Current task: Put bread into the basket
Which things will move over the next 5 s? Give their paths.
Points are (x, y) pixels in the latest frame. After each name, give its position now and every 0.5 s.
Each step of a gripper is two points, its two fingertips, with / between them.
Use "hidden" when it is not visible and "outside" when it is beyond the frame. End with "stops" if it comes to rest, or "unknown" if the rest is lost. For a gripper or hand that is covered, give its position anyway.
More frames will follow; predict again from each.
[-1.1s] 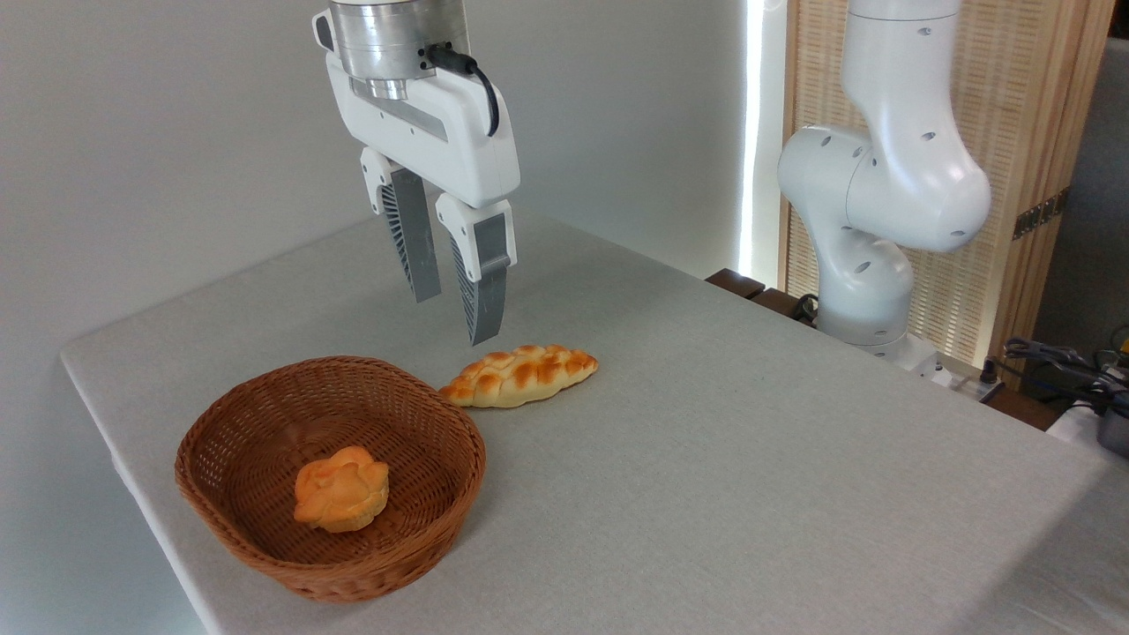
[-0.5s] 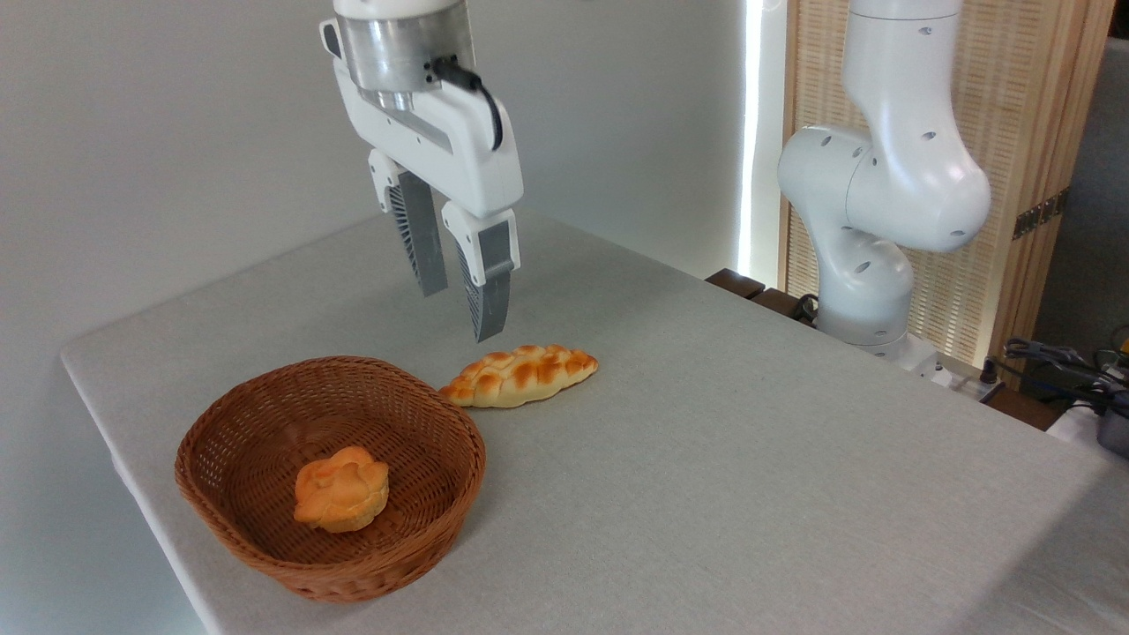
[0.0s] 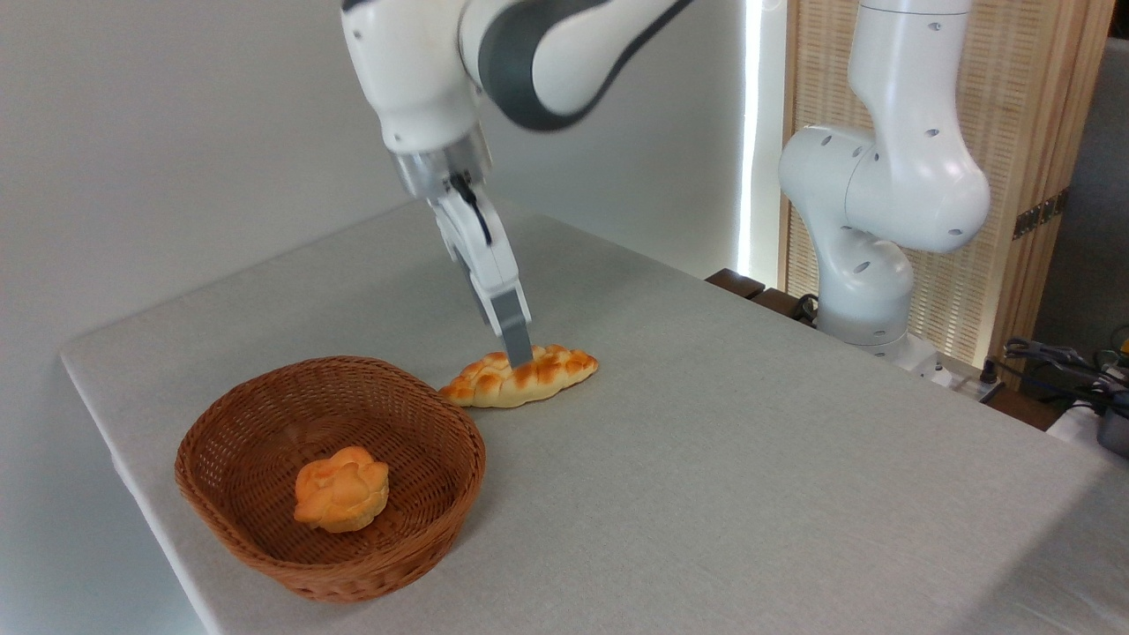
long braided bread: (520, 376) (519, 376) (521, 375) (496, 354) (452, 321) (320, 393) (291, 431) (299, 448) stops
robot gripper: (499, 332)/(522, 363) (510, 370)/(533, 409) (516, 372)/(530, 395) (494, 350)/(502, 364) (450, 313)/(457, 324) (320, 383)/(331, 395) (279, 391)/(303, 417) (279, 372)/(313, 418) (306, 340)/(350, 388) (366, 316)/(425, 363) (413, 308)/(477, 353)

